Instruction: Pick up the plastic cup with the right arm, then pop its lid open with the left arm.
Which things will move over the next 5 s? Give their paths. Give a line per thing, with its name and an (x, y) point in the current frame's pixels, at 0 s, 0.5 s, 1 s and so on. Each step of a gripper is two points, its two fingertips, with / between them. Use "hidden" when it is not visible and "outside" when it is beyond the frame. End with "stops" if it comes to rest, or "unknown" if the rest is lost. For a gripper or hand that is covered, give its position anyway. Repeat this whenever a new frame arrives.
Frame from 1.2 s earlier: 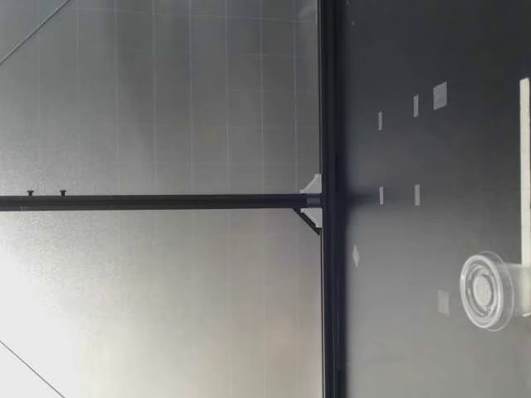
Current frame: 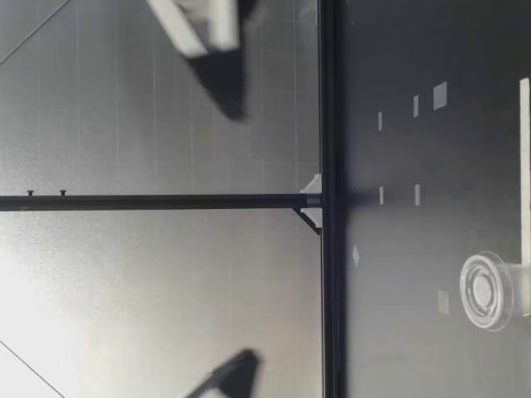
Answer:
clear plastic cup: (499, 291) (499, 291) (499, 291) (499, 291) (503, 294) (507, 297) (508, 297) (505, 300) (467, 297) (322, 252) (198, 215)
clear plastic lid: (485, 291) (485, 291) (485, 291) (485, 291) (494, 305) (502, 316) (502, 316) (498, 318) (458, 314) (306, 265) (180, 221)
right gripper: (238, 119)/(235, 113) (459, 208)/(435, 201) (519, 250)/(494, 231) (529, 285)/(509, 265) (529, 293)/(513, 275) (529, 296)/(521, 281) (529, 301)/(528, 288) (529, 303)/(528, 293) (504, 299)/(498, 290) (359, 255)/(358, 248) (223, 218)/(231, 210)
left gripper: (256, 355)/(248, 350) (431, 332)/(420, 323) (458, 322)/(446, 313) (473, 318)/(462, 309) (492, 323)/(480, 315) (503, 327)/(491, 319) (504, 328)/(492, 320) (501, 330)/(489, 322) (436, 341)/(426, 334) (326, 347)/(284, 345) (285, 304)/(188, 307)

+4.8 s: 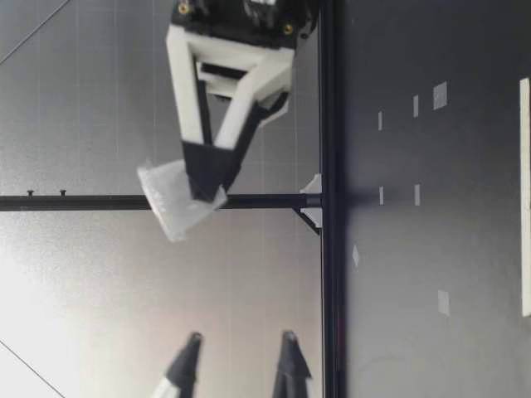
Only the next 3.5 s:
clear plastic cup: (181, 198) (224, 241) (295, 237) (333, 223) (251, 214) (206, 210) stops
clear plastic lid: (161, 203) (207, 247) (270, 236) hidden hidden hidden hidden hidden
right gripper: (204, 200)/(215, 193) (251, 245)/(256, 235) (329, 262)/(327, 251) (366, 240)/(360, 234) (281, 235)/(285, 233) (235, 231)/(244, 233) stops
left gripper: (289, 332)/(197, 334) (280, 261)/(174, 266) (267, 276)/(157, 277) (224, 279)/(129, 298) (257, 307)/(212, 300) (277, 323)/(262, 300) stops

